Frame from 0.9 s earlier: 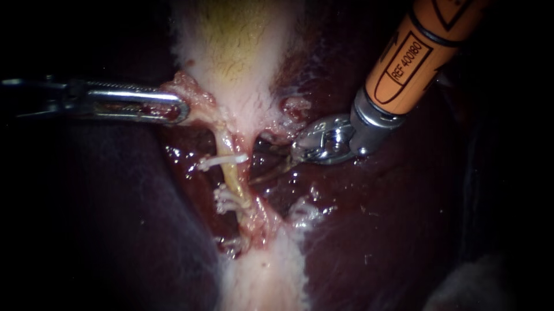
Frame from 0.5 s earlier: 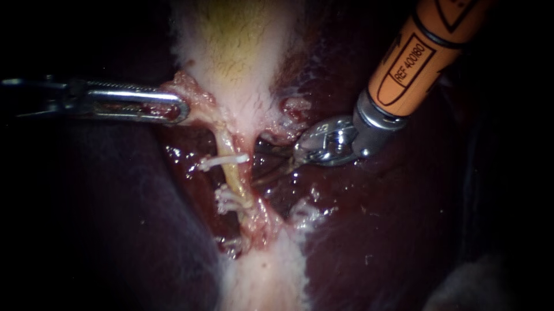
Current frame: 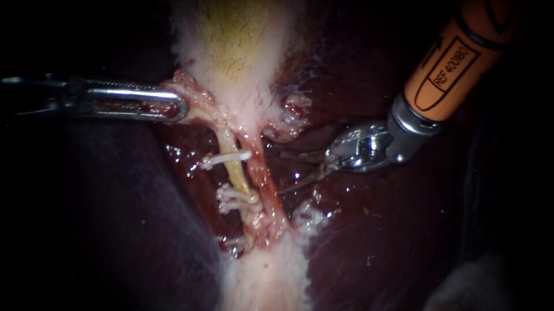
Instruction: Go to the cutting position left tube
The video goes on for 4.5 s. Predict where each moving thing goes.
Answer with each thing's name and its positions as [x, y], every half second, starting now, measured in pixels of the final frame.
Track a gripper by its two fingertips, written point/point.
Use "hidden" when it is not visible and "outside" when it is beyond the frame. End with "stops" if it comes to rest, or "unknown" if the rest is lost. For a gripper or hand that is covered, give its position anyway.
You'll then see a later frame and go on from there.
yellowish tube with white clips: [235, 173] [235, 173] [235, 173] [235, 173] [235, 173] [231, 174] [224, 175] [219, 177] [217, 179] [216, 180]
right gripper: [279, 154]/[280, 193] [266, 161]/[266, 201] [254, 169]/[252, 209] [243, 173]/[240, 213] [234, 172]/[231, 210] [215, 173]/[210, 209] [192, 176]/[186, 212] [175, 179]/[177, 215] [166, 181]/[172, 218] [164, 182]/[170, 219]

